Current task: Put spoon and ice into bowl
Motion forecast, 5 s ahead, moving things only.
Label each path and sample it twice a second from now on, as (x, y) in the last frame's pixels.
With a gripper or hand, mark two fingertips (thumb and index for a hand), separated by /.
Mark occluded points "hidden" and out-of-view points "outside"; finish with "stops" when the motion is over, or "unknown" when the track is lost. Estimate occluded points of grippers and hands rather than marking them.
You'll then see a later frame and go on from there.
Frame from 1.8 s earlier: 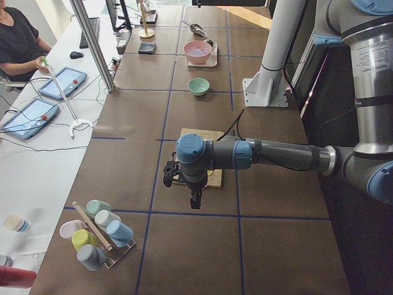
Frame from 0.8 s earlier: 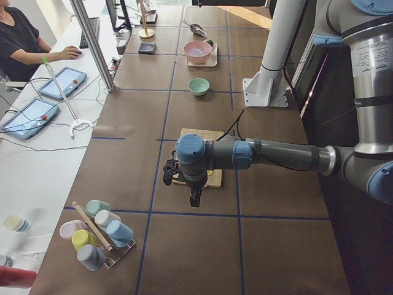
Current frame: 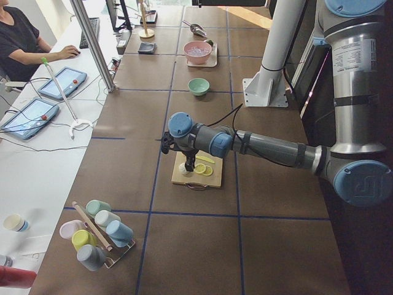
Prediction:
white spoon: hidden (198, 140) (198, 140) (198, 140) (198, 140) (198, 140) (198, 140) (198, 138) (198, 137) (199, 125) (200, 105)
robot's left gripper: (193, 167)/(196, 149) (189, 150)/(193, 135) (193, 143)/(196, 131) (192, 144)/(196, 132) (194, 144)/(197, 134) (195, 144)/(198, 135) (198, 144)/(200, 136) (198, 142)/(199, 138) (199, 141)/(199, 138) (199, 130)/(200, 128) (203, 104)/(203, 102)

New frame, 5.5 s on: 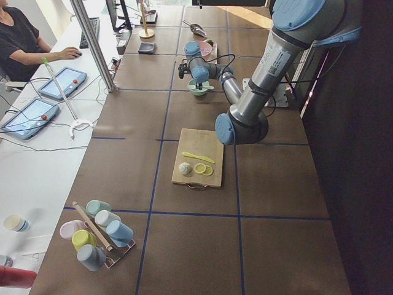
hand in image (person's right) on the left: (76, 56)/(82, 53) (76, 56)/(82, 53) (76, 56)/(82, 53) (76, 56)/(82, 53) (76, 56)/(82, 53) (76, 56)/(82, 53) (64, 48)/(71, 47) (53, 40)/(60, 41) (44, 34)/(51, 37) (47, 43)/(52, 45) (48, 47)/(53, 49)
robot's left gripper: (201, 89)/(201, 87) (201, 86)/(201, 84) (202, 86)/(202, 83) (202, 87)/(203, 78) (199, 90)/(200, 81) (195, 103)/(197, 92) (194, 109)/(197, 98) stops
robot's right gripper: (202, 9)/(201, 5) (202, 9)/(201, 5) (202, 9)/(201, 5) (202, 11)/(201, 7) (199, 21)/(199, 17) (196, 40)/(196, 35) (201, 51)/(199, 45) (201, 53)/(199, 47) (201, 53)/(199, 49) stops

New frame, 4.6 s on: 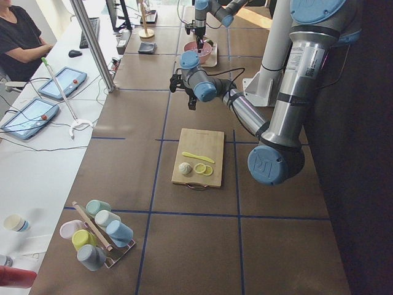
clear ice cube: (200, 52) hidden hidden hidden hidden hidden hidden hidden (198, 90) stops
hand in image (person's right) on the left: (48, 45)/(53, 47) (48, 47)/(53, 49) (48, 49)/(53, 51) (48, 50)/(53, 52) (47, 51)/(52, 53) (47, 51)/(52, 53) (47, 49)/(52, 49) (47, 50)/(51, 52) (47, 51)/(51, 53) (47, 52)/(51, 54) (46, 55)/(49, 58)
robot's left gripper: (194, 110)/(197, 98) (195, 110)/(198, 98) (195, 111)/(198, 99) (195, 111)/(198, 98) (195, 111)/(198, 97) (195, 110)/(198, 97) (195, 115)/(198, 101) (192, 139)/(198, 125) (181, 173)/(190, 157) (178, 199)/(185, 179) (183, 200)/(187, 179)
robot's right gripper: (200, 53)/(199, 51) (199, 55)/(198, 53) (199, 69)/(200, 68) (199, 79)/(200, 78) (199, 82)/(200, 80) (198, 86)/(199, 82) (197, 75)/(198, 70) (196, 41)/(197, 37) (200, 22)/(199, 17) (202, 11)/(199, 5) (203, 8)/(200, 3)

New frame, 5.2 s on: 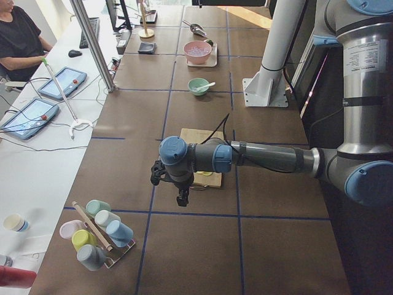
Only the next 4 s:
hand in image (person's right) on the left: (45, 56)/(48, 59) (45, 56)/(48, 59) (45, 56)/(48, 59) (45, 56)/(48, 59) (45, 54)/(48, 57) (45, 53)/(48, 55) (43, 51)/(46, 53) (40, 49)/(43, 52) (37, 47)/(41, 52)
robot's left gripper: (186, 202)/(190, 181) (192, 207)/(195, 186) (192, 209)/(195, 188) (192, 207)/(195, 186) (196, 207)/(199, 186) (195, 207)/(197, 186) (195, 215)/(196, 192) stops
robot's right gripper: (202, 8)/(200, 3) (202, 8)/(199, 3) (202, 8)/(199, 3) (202, 9)/(200, 3) (202, 9)/(200, 4) (199, 5)/(197, 0) (199, 1)/outside (200, 1)/outside (202, 2)/outside

